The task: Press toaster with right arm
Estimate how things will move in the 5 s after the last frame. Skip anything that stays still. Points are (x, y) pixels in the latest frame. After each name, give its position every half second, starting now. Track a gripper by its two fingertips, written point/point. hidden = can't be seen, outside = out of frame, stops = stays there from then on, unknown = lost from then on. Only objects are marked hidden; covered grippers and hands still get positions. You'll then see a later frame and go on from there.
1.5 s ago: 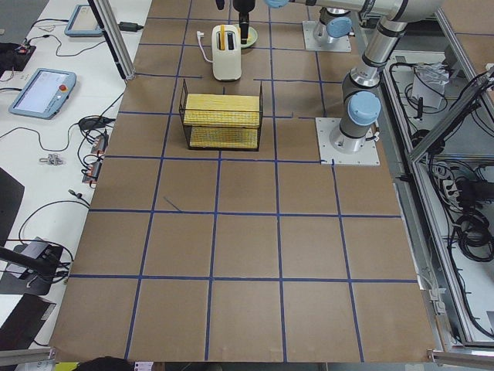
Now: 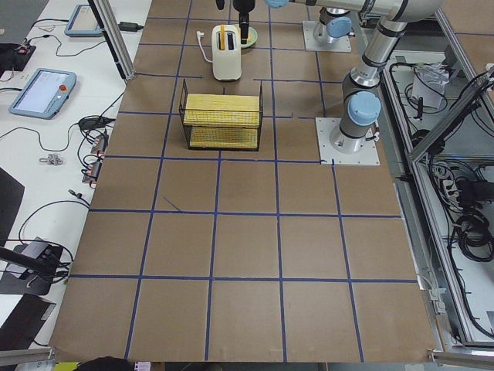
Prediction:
left gripper: (219, 9)/(222, 9) (219, 9)/(222, 9) (219, 9)/(222, 9) (219, 9)/(222, 9) (219, 9)/(222, 9) (219, 9)/(222, 9) (222, 12)/(224, 12) (225, 15)/(227, 15) (227, 19)/(228, 19) (225, 23)/(228, 23) (225, 24)/(226, 24)

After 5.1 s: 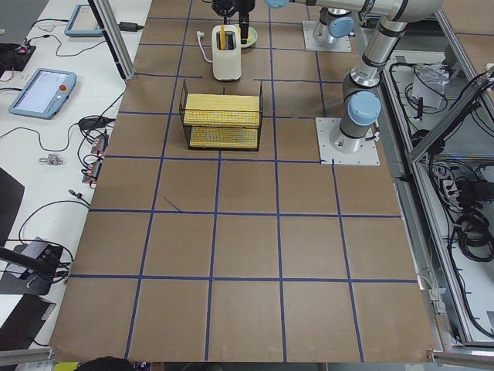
left gripper: (225, 24)/(226, 24) (224, 26)/(226, 26) (223, 27)/(226, 27) (223, 30)/(226, 30) (224, 33)/(226, 33) (224, 34)/(226, 34) (224, 35)/(226, 35) (224, 36)/(226, 36) (223, 33)/(225, 33) (220, 26)/(222, 26) (218, 18)/(220, 18)

